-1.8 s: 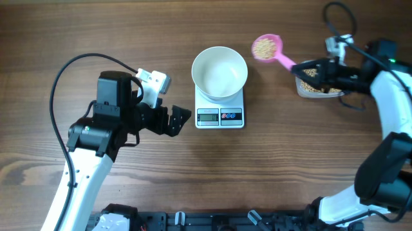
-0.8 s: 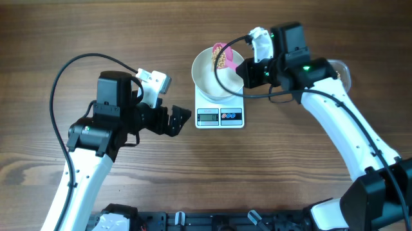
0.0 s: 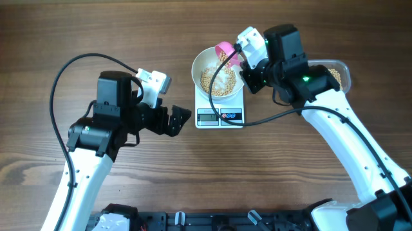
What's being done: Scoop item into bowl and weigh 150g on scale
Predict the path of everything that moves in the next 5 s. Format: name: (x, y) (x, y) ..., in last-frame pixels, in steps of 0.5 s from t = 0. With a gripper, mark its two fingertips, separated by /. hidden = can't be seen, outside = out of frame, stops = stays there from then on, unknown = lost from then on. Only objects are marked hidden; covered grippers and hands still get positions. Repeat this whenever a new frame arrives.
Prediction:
pink scoop: (230, 56) (221, 57) (252, 48) (283, 40) (331, 62) (344, 69) (340, 71) (334, 73) (328, 75) (323, 78) (324, 78)
robot's right gripper: (243, 64)/(243, 64) (237, 67)/(237, 67) (229, 73)/(229, 73) (300, 52)/(300, 52) (343, 72)/(343, 72) (351, 77)/(352, 77) (341, 80)/(341, 80) (336, 83)/(336, 83) (325, 85)/(325, 85) (325, 85)/(326, 85) (321, 87)/(321, 87)

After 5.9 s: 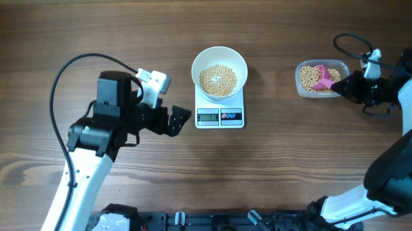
pink scoop: (324, 79) (325, 80) (330, 81) (338, 80) (338, 77) (317, 70) (270, 64) (240, 58) (232, 52) (230, 53) (228, 55)
robot's right gripper: (332, 87)/(333, 87) (335, 88)/(336, 88) (345, 92)/(345, 92) (360, 93)/(360, 93) (357, 93)/(357, 93) (341, 86)/(341, 86) (289, 75)/(289, 75) (258, 70)/(258, 70) (248, 58)/(249, 58) (241, 59)/(242, 59) (243, 59)/(243, 58)

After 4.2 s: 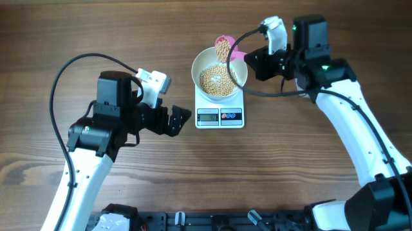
pink scoop: (230, 51) (230, 53) (225, 56) (229, 53) (245, 44) (261, 35) (319, 54) (340, 69) (340, 75) (333, 79) (329, 80)
robot's right gripper: (246, 58)/(246, 58) (242, 59)/(243, 59) (237, 61)/(237, 61) (235, 63)/(235, 63) (228, 67)/(228, 67) (283, 42)/(284, 42) (345, 61)/(345, 61) (353, 73)/(353, 73) (344, 77)/(345, 77) (342, 80)/(342, 80) (330, 83)/(330, 83)

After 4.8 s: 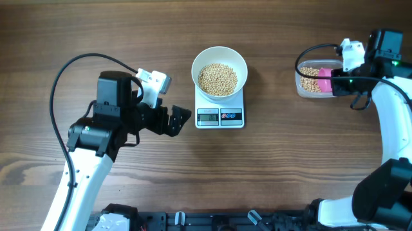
pink scoop: (328, 80) (330, 79) (332, 77) (332, 76) (326, 77) (320, 77) (320, 79) (325, 79) (331, 73) (338, 64) (306, 59)
robot's right gripper: (336, 83)/(336, 83) (326, 82)/(326, 82) (336, 79)/(336, 79) (338, 82)/(338, 82) (325, 89)/(326, 89) (321, 87)/(321, 87) (327, 87)/(327, 87) (335, 90)/(335, 90) (348, 87)/(348, 87) (358, 83)/(358, 83) (328, 74)/(328, 74)

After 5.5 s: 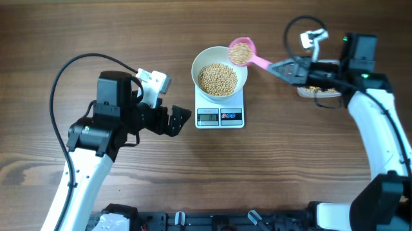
pink scoop: (248, 55) (225, 65) (224, 63) (217, 58) (235, 47) (282, 26) (312, 44) (342, 63) (341, 63) (341, 62) (338, 67)
robot's right gripper: (266, 68)/(266, 68) (241, 72)/(242, 72) (232, 70)/(232, 69) (229, 67)/(230, 67) (225, 68)/(226, 68) (315, 42)/(315, 42) (352, 67)/(352, 67) (354, 70)/(355, 70) (354, 70)/(354, 70) (354, 68)/(355, 68) (350, 75)/(351, 75)

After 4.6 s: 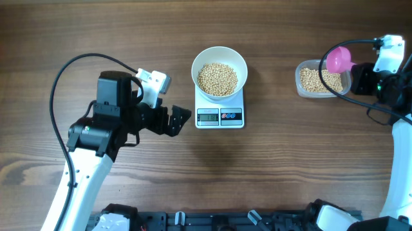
pink scoop: (341, 62) (337, 68) (334, 75) (329, 80) (321, 79) (315, 78) (315, 79) (318, 79) (323, 78) (332, 75) (334, 70)
robot's right gripper: (354, 68)/(354, 68) (349, 77)/(350, 77) (350, 82)/(350, 81) (334, 84)/(334, 84) (327, 84)/(328, 84) (319, 83)/(319, 83) (323, 83)/(323, 83) (328, 84)/(328, 84) (338, 83)/(338, 83) (356, 83)/(356, 83) (357, 81)/(357, 81)

